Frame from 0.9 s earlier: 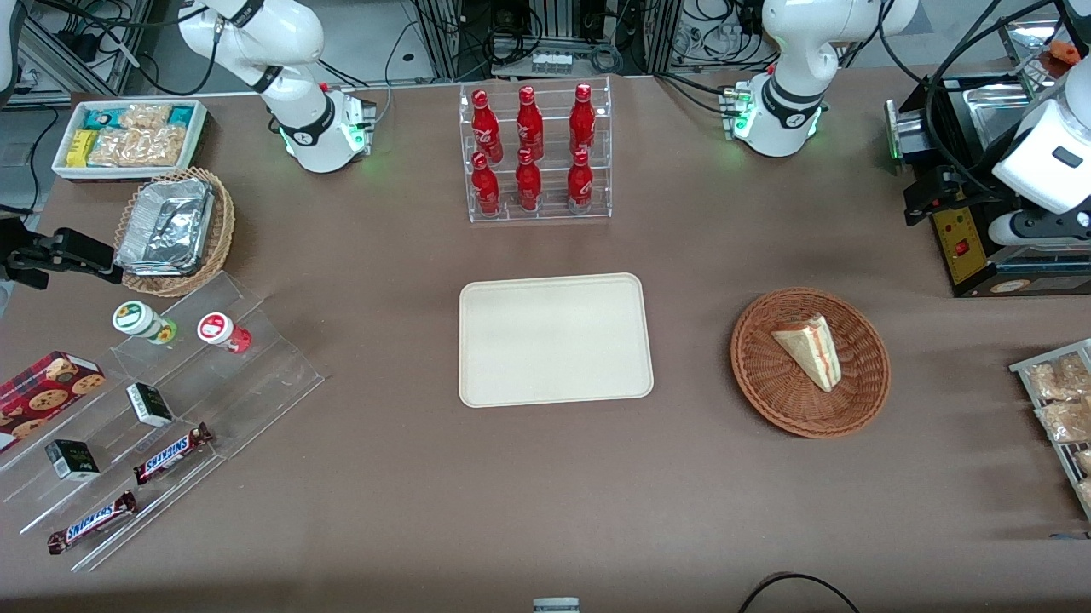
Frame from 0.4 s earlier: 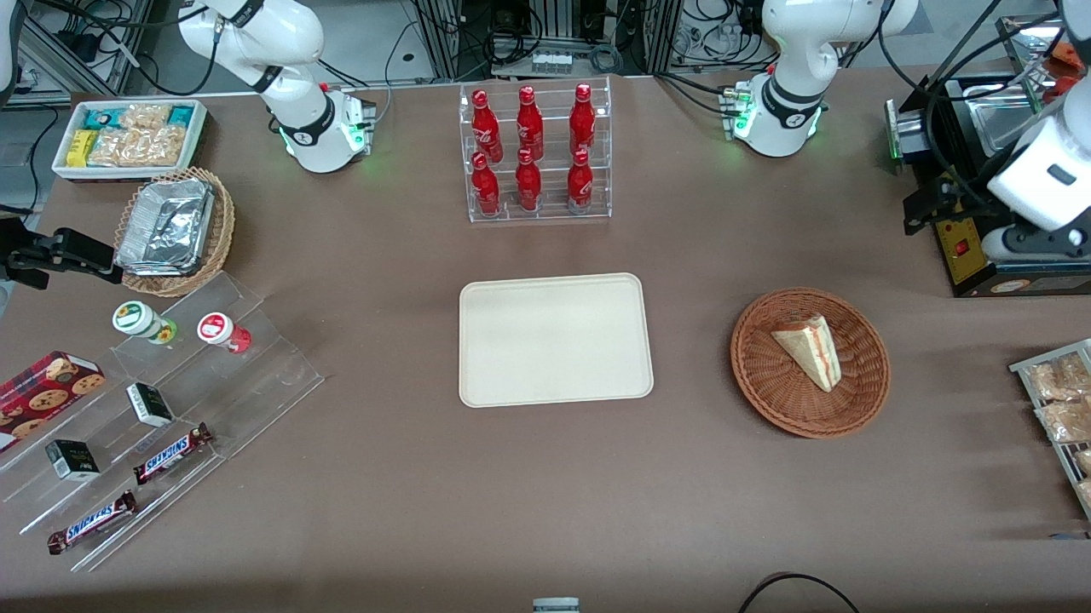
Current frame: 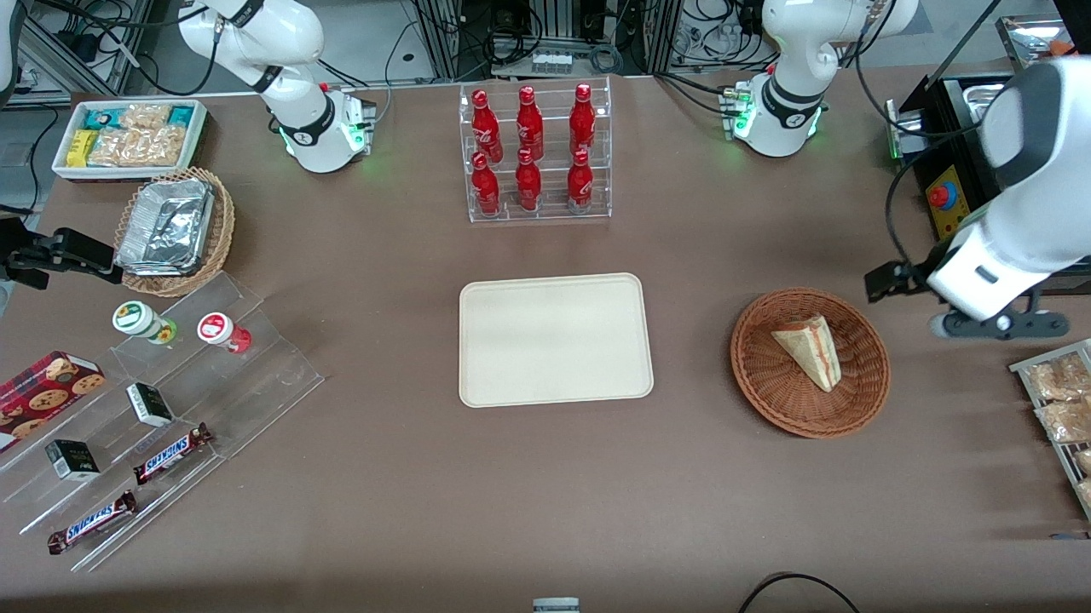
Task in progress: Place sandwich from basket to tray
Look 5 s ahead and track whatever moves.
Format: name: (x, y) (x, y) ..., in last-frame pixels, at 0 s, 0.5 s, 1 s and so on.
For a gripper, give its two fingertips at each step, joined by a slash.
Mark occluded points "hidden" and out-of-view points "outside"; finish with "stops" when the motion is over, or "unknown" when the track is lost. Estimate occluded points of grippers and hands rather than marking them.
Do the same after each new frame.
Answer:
triangular sandwich: (810, 349) (810, 349) (810, 349) (810, 349) (810, 349) (791, 349) (747, 350) (703, 351) (641, 349) (581, 344) (551, 337)
gripper: (874, 295)/(939, 295) (830, 330)/(883, 318) (806, 337)/(851, 320) (794, 345)/(836, 328) (794, 344)/(828, 330) (806, 339)/(814, 336) (808, 324)/(816, 322) (721, 312)/(729, 311) (628, 315)/(635, 314) (576, 311)/(583, 312) (549, 309)/(556, 310)

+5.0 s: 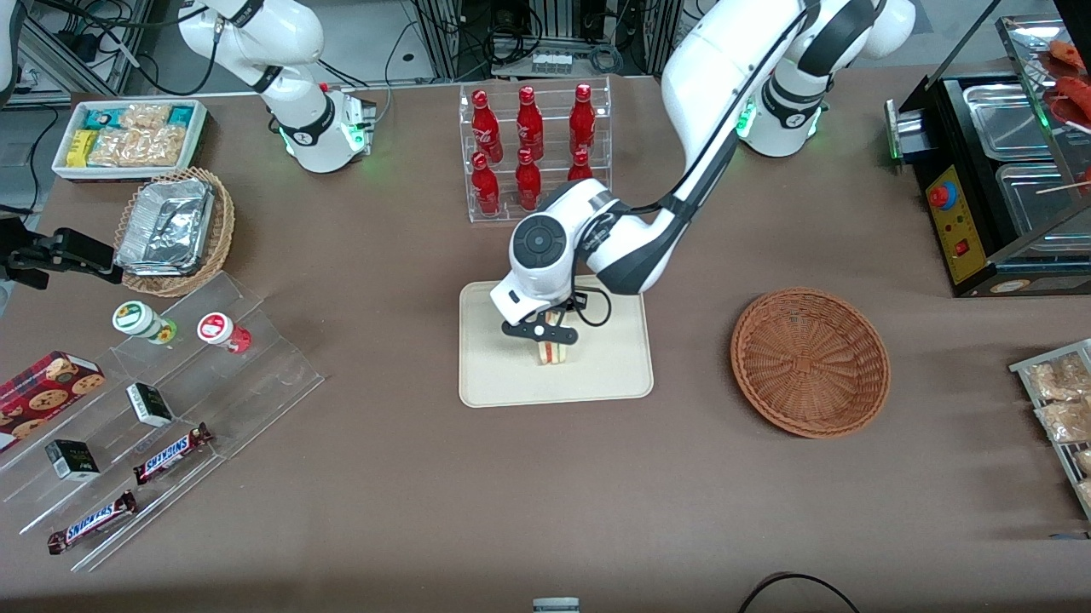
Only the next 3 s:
gripper: (549, 309)/(556, 310) (541, 310)/(559, 312) (529, 307)/(575, 313) (575, 302)/(630, 302) (667, 279)/(730, 276) (763, 248)/(829, 247) (817, 232)/(886, 229)

